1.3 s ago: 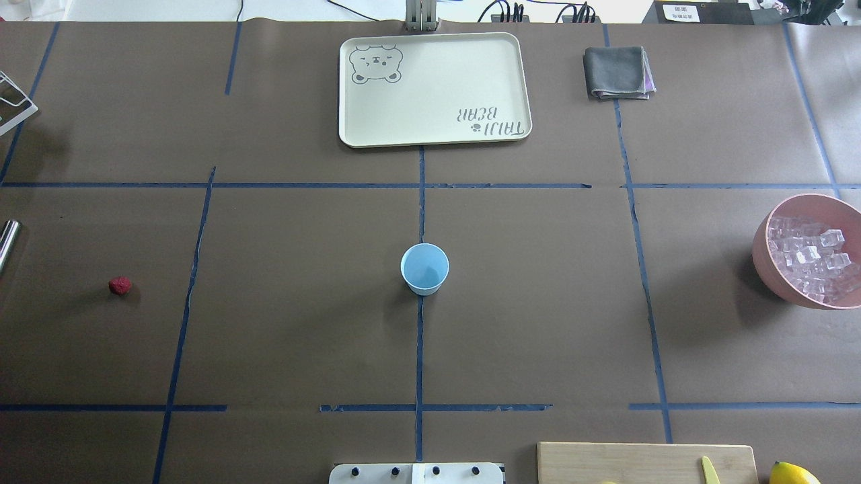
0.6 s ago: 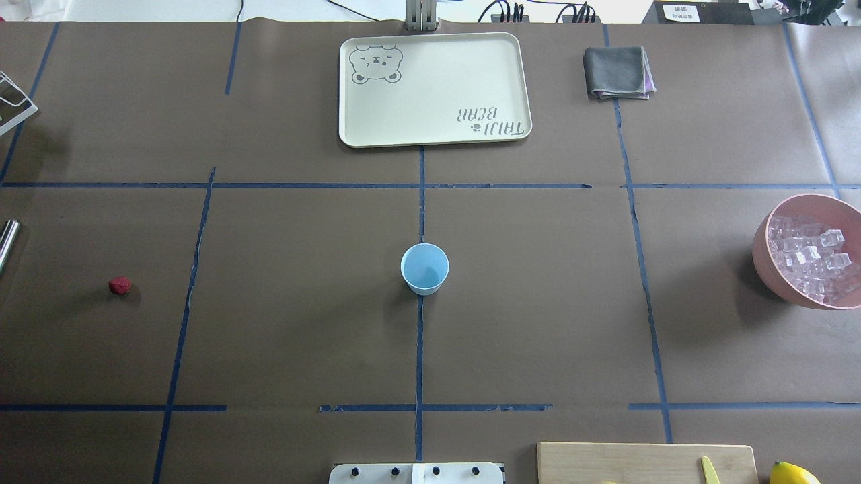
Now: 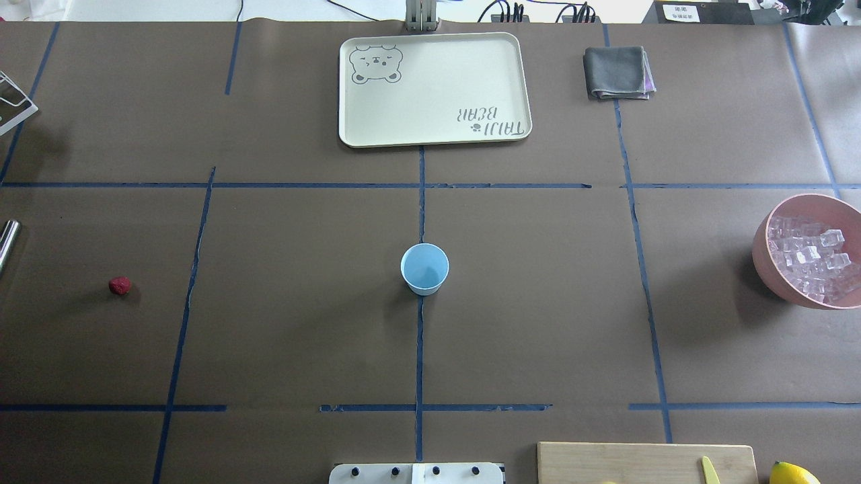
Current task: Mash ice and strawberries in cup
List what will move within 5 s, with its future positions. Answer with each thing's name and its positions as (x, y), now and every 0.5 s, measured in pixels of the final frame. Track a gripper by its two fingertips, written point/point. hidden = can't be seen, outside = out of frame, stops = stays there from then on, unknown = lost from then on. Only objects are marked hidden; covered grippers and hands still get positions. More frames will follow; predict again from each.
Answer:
robot's right gripper: outside outside outside outside outside (854, 231)/outside (841, 252)/outside (830, 263)/outside (831, 265)/outside (830, 269)/outside (823, 266)/(859, 260)

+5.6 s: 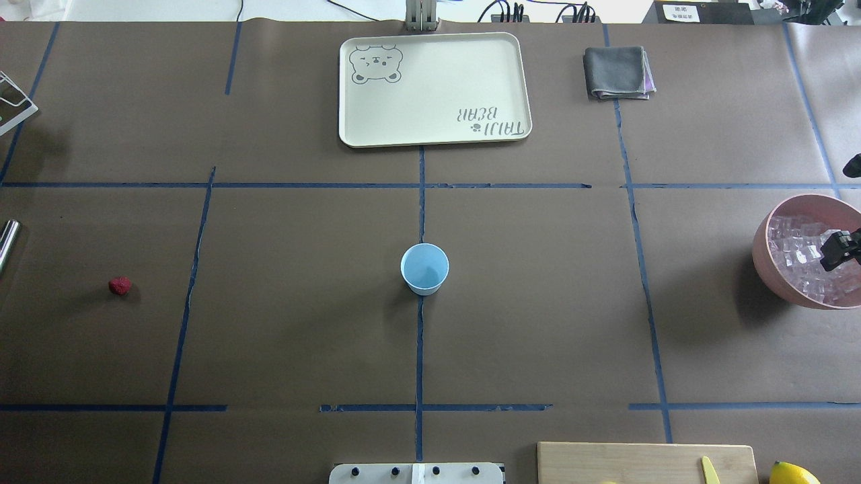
clear ice cube: (826, 265) (833, 243) (840, 222) (758, 187) (588, 180) (449, 235) (424, 256) (422, 262) (422, 271) stops
robot's right gripper: (826, 266)/(858, 260) (835, 263)/(849, 260) outside (760, 172)/(775, 171) (569, 177)/(584, 178) (437, 235)/(452, 236) (414, 257)/(429, 258) (414, 261)/(429, 261) (411, 261)/(434, 262) (395, 258)/(450, 260) (426, 230)/(484, 233)

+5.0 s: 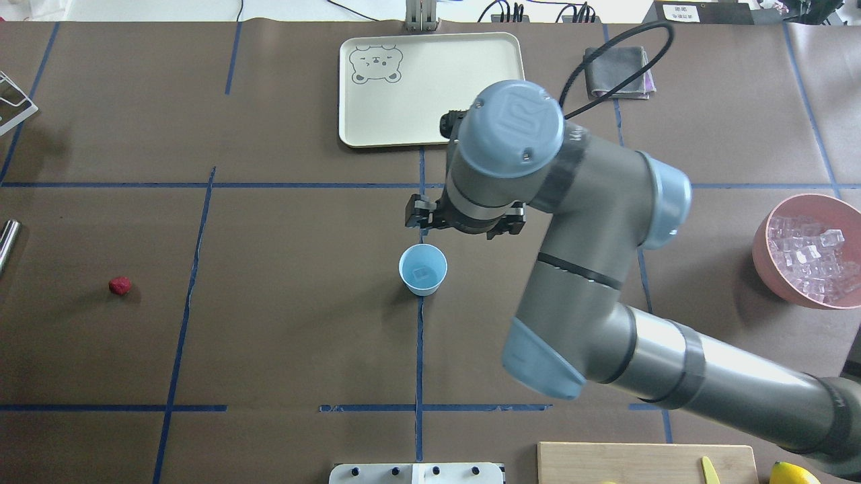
robot's right gripper: (429, 228)/(488, 232) (557, 190)/(619, 194) (710, 185)/(774, 187) (800, 199)/(858, 197) (831, 211)/outside (837, 220)/outside (825, 230)/(855, 229) stops

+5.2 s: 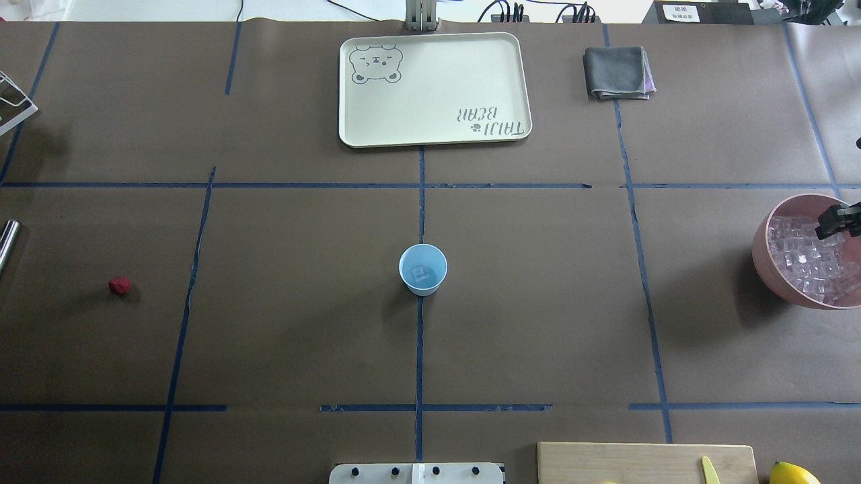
clear ice cube: (831, 238) (830, 239) (827, 241) (831, 243) (845, 245) (799, 212) (620, 196) (474, 236) (421, 255) (420, 257) (422, 263)
robot's right gripper: (820, 234)/(850, 231) (818, 237)/(848, 235) (819, 240)/(849, 237) (824, 242)/(843, 240) (844, 245)/(857, 244) (813, 205)/(827, 204) (602, 197)/(615, 197) (451, 238)/(465, 238) (416, 255)/(429, 256) stops

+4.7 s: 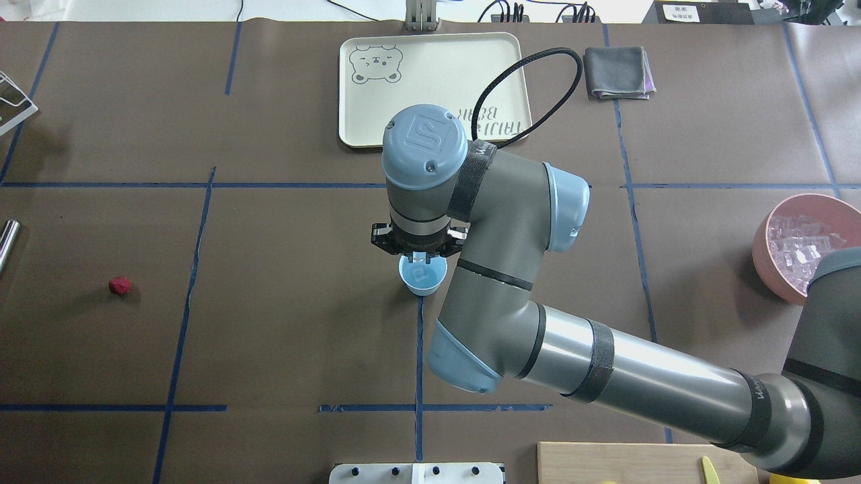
clear ice cube: (420, 258) (423, 268) (427, 277) stops
robot's right gripper: (414, 257)/(427, 257) (413, 257)/(427, 258) (398, 257)/(441, 259) (390, 255)/(446, 258) (428, 233)/(488, 237) (560, 196)/(624, 201) (712, 191)/(775, 189) (793, 219)/(848, 213) (804, 236)/(855, 231) (805, 245)/(856, 241) (797, 246)/(841, 242)

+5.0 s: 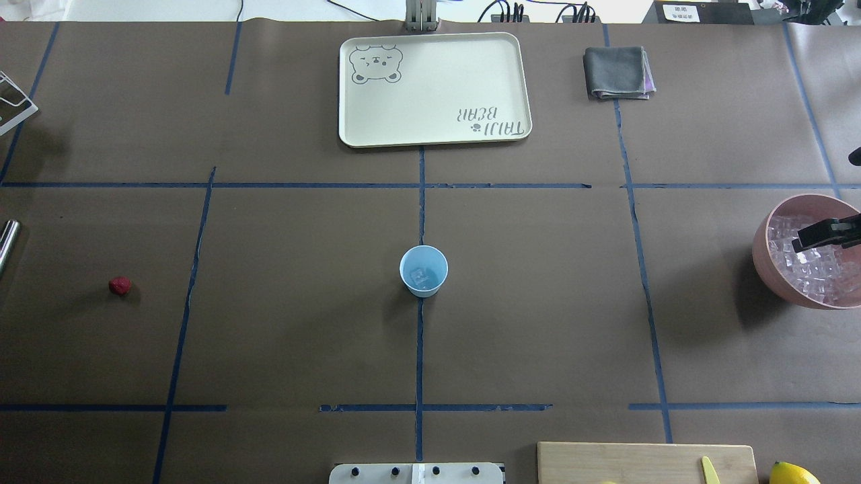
clear ice cube: (802, 257) (802, 257) (801, 257) (800, 257) (799, 257) (802, 255) (795, 247) (662, 243) (523, 244) (439, 267) (423, 272)
robot's right gripper: (797, 246)/(840, 242) (791, 251)/(831, 247) (791, 256)/(830, 252) (793, 258)/(826, 254) (796, 258)/(820, 256) (801, 257)/(813, 255) (795, 249)/(807, 248) (680, 211)/(692, 210) (500, 243)/(514, 244) (419, 264)/(432, 266) (417, 267)/(430, 269)

